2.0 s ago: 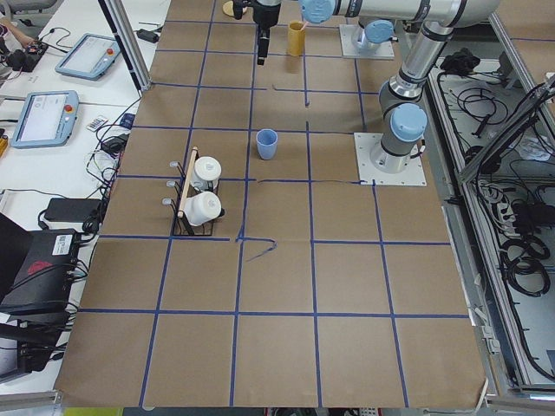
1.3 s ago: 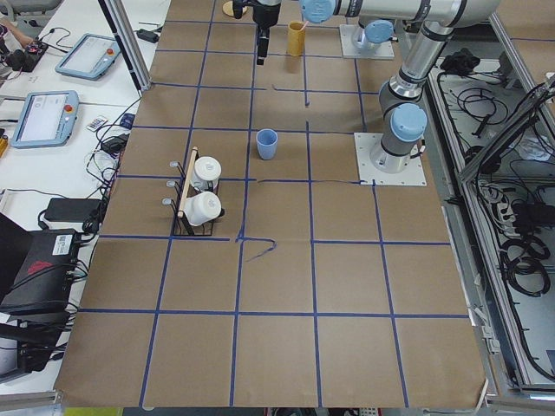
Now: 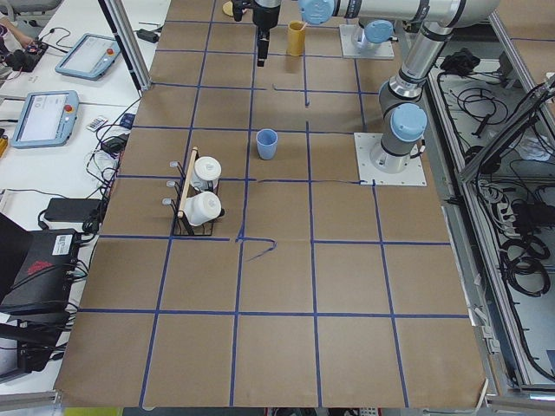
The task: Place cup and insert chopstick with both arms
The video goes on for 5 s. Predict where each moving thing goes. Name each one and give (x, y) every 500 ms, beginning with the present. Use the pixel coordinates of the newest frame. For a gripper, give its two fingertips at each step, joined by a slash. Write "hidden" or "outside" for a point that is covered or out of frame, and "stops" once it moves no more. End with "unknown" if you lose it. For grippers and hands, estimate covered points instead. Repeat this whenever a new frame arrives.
light blue cup: (267, 144) (267, 144) (267, 144) (267, 144) (266, 142) (263, 140) (256, 117) (250, 96) (248, 85) (247, 77) (246, 78)
pink chopstick: (300, 33) (300, 33) (300, 33) (300, 33) (300, 33) (300, 33) hidden hidden hidden (301, 21) hidden
left gripper: (261, 67)/(262, 62) (263, 100)/(263, 95) (265, 133)/(265, 127) (266, 146)/(266, 139) (266, 149)/(266, 142) (265, 146)/(264, 141) (258, 122)/(257, 117) (254, 101)/(252, 97) (253, 89)/(251, 85) (250, 80)/(248, 77) (243, 77)/(242, 73)

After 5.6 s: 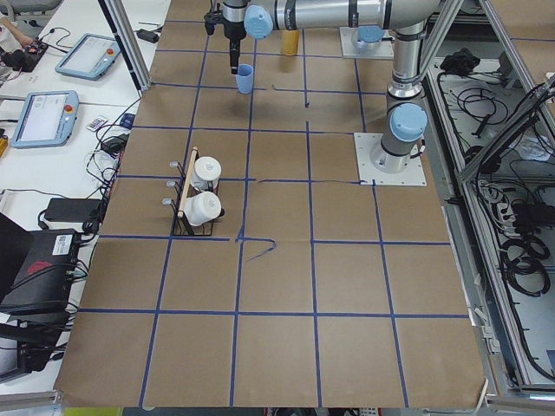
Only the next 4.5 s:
pink chopstick: hidden (251, 10) (246, 23) (241, 37) (242, 40) (243, 46) (246, 66) (247, 75) stops
left gripper: (234, 74)/(235, 68) (237, 64)/(238, 59) (241, 62)/(242, 57) (245, 61)/(246, 56) (247, 59)/(248, 55) (249, 58)/(250, 53) stops

